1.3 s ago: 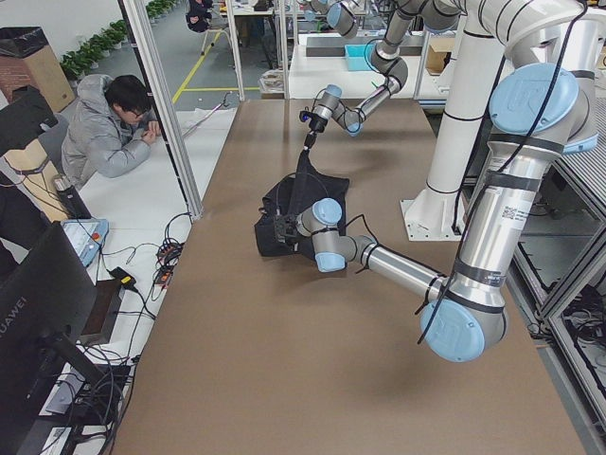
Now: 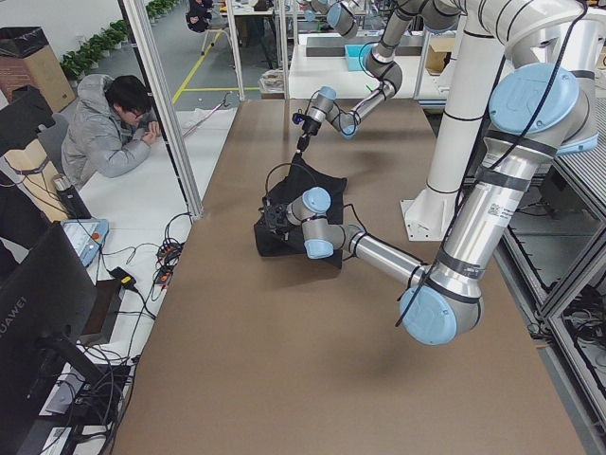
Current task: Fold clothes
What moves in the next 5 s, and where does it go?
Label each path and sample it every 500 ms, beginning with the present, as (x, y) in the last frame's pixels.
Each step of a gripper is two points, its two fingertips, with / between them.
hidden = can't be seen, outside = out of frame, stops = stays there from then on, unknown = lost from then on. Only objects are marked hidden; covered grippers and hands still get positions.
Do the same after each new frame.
left gripper: (277, 239)/(280, 240) (273, 240)/(276, 241) (269, 242)/(272, 242) (265, 243)/(268, 244) (267, 239)/(271, 243) (268, 238)/(273, 242) (268, 238)/(274, 242) (270, 236)/(276, 239) (274, 230)/(280, 233) stops
right gripper: (297, 154)/(300, 155) (293, 152)/(295, 153) (288, 150)/(291, 151) (284, 148)/(287, 149) (285, 148)/(288, 149) (288, 150)/(292, 151) (291, 153)/(297, 154) (302, 158)/(308, 159) (323, 167)/(328, 167) (329, 171)/(333, 171) (334, 175)/(338, 175)

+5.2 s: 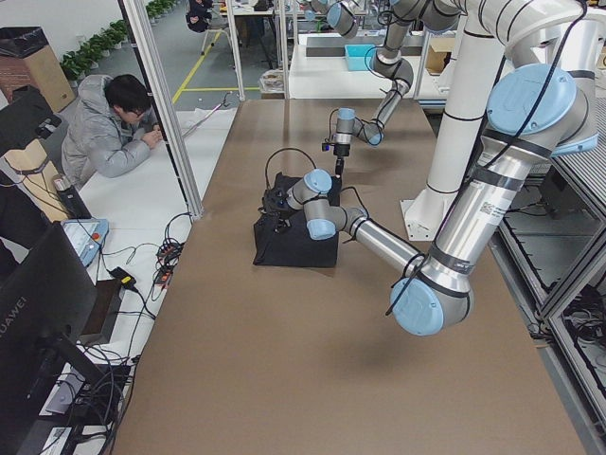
black shirt: (299, 223) (311, 221) (322, 219) (334, 219) stops
left gripper: (274, 230)/(280, 233) (273, 230)/(280, 233) (273, 229)/(279, 232) (274, 230)/(282, 233) (291, 236)/(298, 239) (307, 243)/(313, 246) (317, 258)/(325, 261) (328, 272)/(337, 276) (331, 272)/(338, 275) (332, 269)/(338, 272) (328, 266)/(333, 268)
right gripper: (337, 177)/(340, 177) (359, 178)/(362, 178) (380, 179)/(383, 179) (390, 181)/(393, 181) (366, 177)/(369, 178) (346, 174)/(349, 176) (343, 172)/(345, 174) stops

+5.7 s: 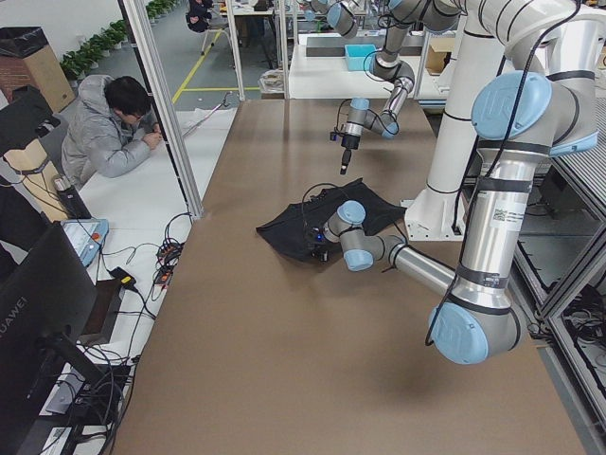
black shirt: (329, 222) (321, 221) (313, 221) (306, 221) stops
left gripper: (317, 259)/(320, 260) (287, 248)/(289, 249) (269, 238)/(272, 240) (254, 229)/(258, 231) (250, 229)/(253, 232) (247, 229)/(250, 234) stops
right gripper: (341, 173)/(344, 174) (342, 175)/(345, 176) (343, 176)/(346, 177) (343, 176)/(347, 177) (338, 177)/(342, 179) (336, 180)/(340, 182) (343, 187)/(348, 189) (350, 195)/(356, 196) (351, 197)/(357, 198) (348, 196)/(353, 197) (346, 195)/(349, 196)

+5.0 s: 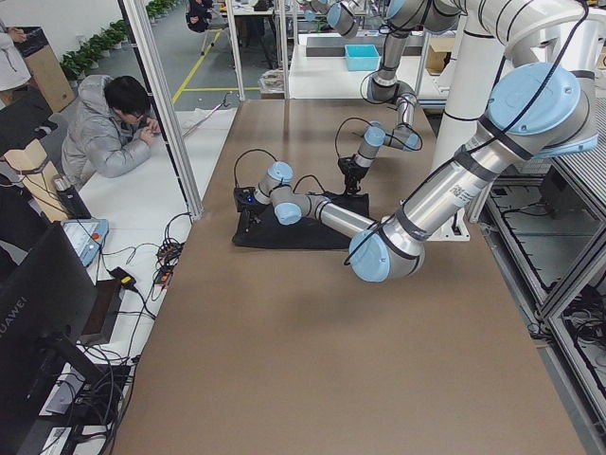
left gripper: (245, 227)/(248, 232) (245, 227)/(248, 232) (245, 227)/(248, 232) (245, 227)/(248, 232) (245, 227)/(248, 231) (245, 227)/(248, 231) (242, 227)/(245, 230) (237, 227)/(240, 231) (234, 229)/(237, 232) stops
right gripper: (346, 195)/(349, 196) (344, 190)/(347, 191) (342, 185)/(346, 187) (342, 186)/(346, 188) (323, 189)/(328, 191) (303, 193)/(308, 195) (282, 193)/(287, 195) (268, 192)/(272, 195) (264, 195)/(268, 197) (260, 198)/(264, 200) (257, 196)/(261, 198)

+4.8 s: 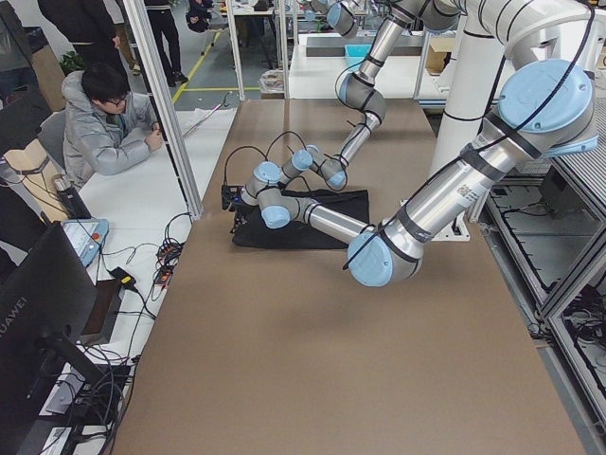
right gripper: (259, 199)/(262, 201) (255, 193)/(259, 194) (252, 186)/(256, 188) (256, 182)/(261, 184) (261, 181)/(266, 184) (268, 187)/(273, 189) (272, 190)/(277, 192) (273, 187)/(276, 189) (277, 183)/(281, 185) (281, 183)/(285, 184) (283, 187)/(287, 189)

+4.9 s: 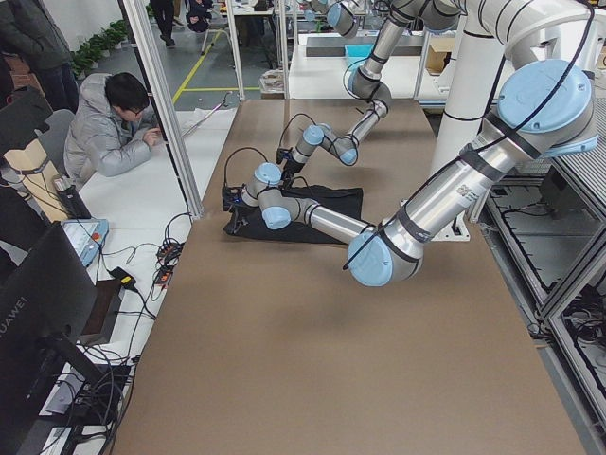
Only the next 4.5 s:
right gripper: (282, 188)/(287, 190) (284, 186)/(289, 188) (287, 185)/(292, 187) (290, 184)/(295, 185) (302, 181)/(306, 183) (313, 178)/(317, 180) (324, 176)/(328, 177) (325, 180)/(329, 181) (326, 184)/(330, 185) (327, 188)/(330, 189)

